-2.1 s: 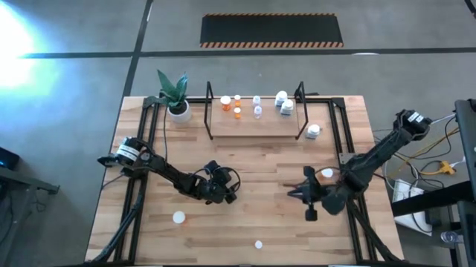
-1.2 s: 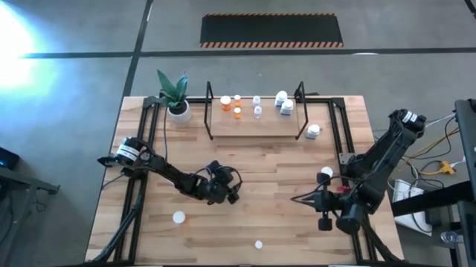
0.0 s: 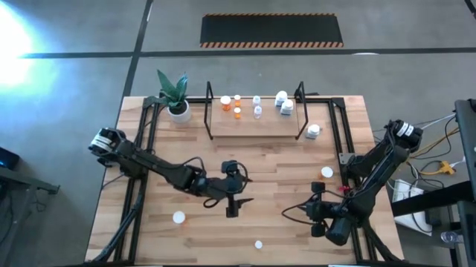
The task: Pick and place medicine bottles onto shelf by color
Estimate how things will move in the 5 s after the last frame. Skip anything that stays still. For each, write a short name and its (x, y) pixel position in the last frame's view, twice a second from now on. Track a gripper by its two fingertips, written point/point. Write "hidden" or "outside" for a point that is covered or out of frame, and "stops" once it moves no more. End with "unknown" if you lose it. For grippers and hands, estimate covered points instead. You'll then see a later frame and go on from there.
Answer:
large orange pill bottle: (180, 218) (180, 218) (180, 218) (180, 218) hidden hidden hidden hidden hidden hidden (222, 115)
robot's left gripper: (252, 181)/(253, 196) (230, 196)/(229, 212) (170, 228)/(172, 244) (171, 218)/(174, 233) (181, 214)/(184, 228) (186, 216)/(188, 225) (209, 201)/(213, 211) (233, 131)/(238, 140) (228, 115)/(234, 122) (226, 114)/(231, 121) (224, 111)/(230, 118)

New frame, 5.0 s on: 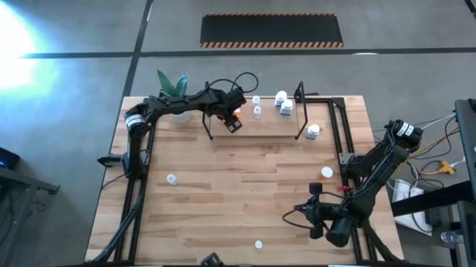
robot's left gripper: (224, 111)/(230, 118) (225, 110)/(231, 118) (224, 106)/(231, 115) (220, 98)/(227, 106) (225, 128)/(231, 139) (236, 194)/(240, 207) (234, 199)/(237, 213) stops
robot's right gripper: (295, 208)/(295, 208) (295, 208)/(295, 208) (295, 208)/(295, 208) (295, 208)/(295, 208) (297, 209)/(297, 208) (310, 177)/(310, 177) (316, 146)/(317, 143) (314, 142)/(315, 133) (314, 137)/(315, 127) (313, 141)/(314, 131) (314, 150)/(314, 140)

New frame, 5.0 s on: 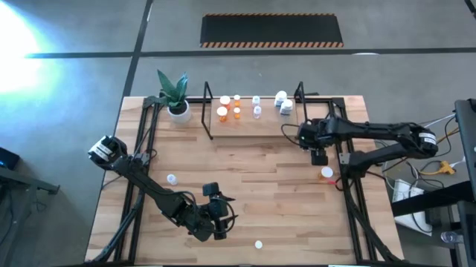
large white medicine bottle: hidden (300, 158) (291, 159) hidden hidden hidden hidden hidden hidden (286, 119) (286, 119)
robot's right gripper: (314, 152)/(314, 141) (301, 164)/(300, 154) (291, 162)/(289, 152) (304, 164)/(300, 150) (299, 165)/(296, 155) (286, 155)/(286, 146) (286, 123)/(286, 116) (286, 122)/(287, 113) (282, 111)/(285, 101) (290, 97)/(290, 97) (289, 101)/(289, 101)

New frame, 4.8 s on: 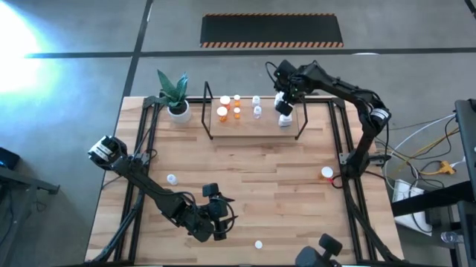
robot's left gripper: (234, 200)/(237, 214) (234, 200)/(237, 214) (234, 200)/(237, 214) (234, 200)/(237, 214) (234, 200)/(237, 214) (234, 200)/(238, 214) (234, 200)/(237, 214) (234, 201)/(237, 215) (194, 206)/(198, 219) (165, 190)/(176, 195) (171, 176)/(182, 178)
robot's right gripper: (289, 99)/(289, 99) (290, 103)/(290, 103) (285, 104)/(285, 104) (285, 102)/(285, 102) (286, 116)/(286, 116) (284, 115)/(284, 115) (283, 114)/(283, 114) (280, 119)/(280, 119) (275, 180)/(275, 180) (273, 207)/(273, 207) (275, 208)/(275, 208)

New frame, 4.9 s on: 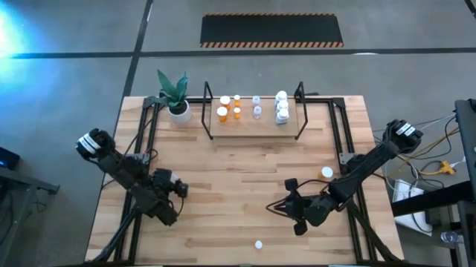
small white medicine bottle: (173, 179) (175, 178) (175, 179) (207, 184) (254, 141) hidden hidden hidden (258, 123) stops
robot's left gripper: (170, 178)/(180, 180) (175, 174)/(183, 177) (174, 177)/(180, 180) (208, 179)/(213, 183) (259, 137)/(263, 142) (259, 120)/(263, 124) (255, 119)/(261, 123) (254, 112)/(262, 120) (253, 147)/(259, 158) (235, 192)/(241, 203) (227, 195)/(233, 205)
robot's right gripper: (275, 208)/(275, 208) (275, 208)/(275, 208) (275, 208)/(275, 208) (290, 208)/(290, 207) (293, 210)/(293, 210) (294, 211)/(294, 211) (293, 210)/(293, 210) (293, 210)/(293, 210) (294, 204)/(293, 204) (286, 216)/(286, 214) (268, 246)/(265, 236)

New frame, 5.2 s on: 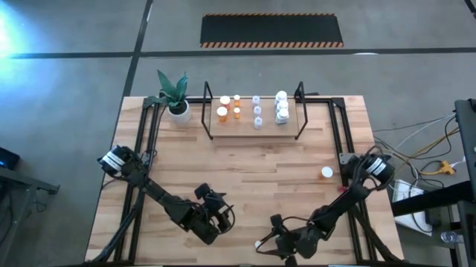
small orange pill bottle: (258, 245) (258, 245) (257, 245) (257, 246) (258, 247) (257, 246) (251, 217) (238, 147) (236, 130) (236, 123) (237, 122)
robot's left gripper: (227, 194)/(233, 205) (227, 195)/(234, 205) (228, 195)/(234, 205) (228, 195)/(234, 205) (228, 195)/(234, 205) (228, 194)/(235, 204) (218, 191)/(225, 201) stops
robot's right gripper: (263, 252)/(261, 241) (259, 248)/(257, 238) (257, 248)/(254, 241) (258, 250)/(255, 243) (258, 252)/(255, 242) (256, 249)/(253, 242) (250, 223)/(249, 218) (235, 141)/(236, 138) (232, 124)/(233, 121) (235, 122)/(237, 118) (234, 124)/(238, 117)

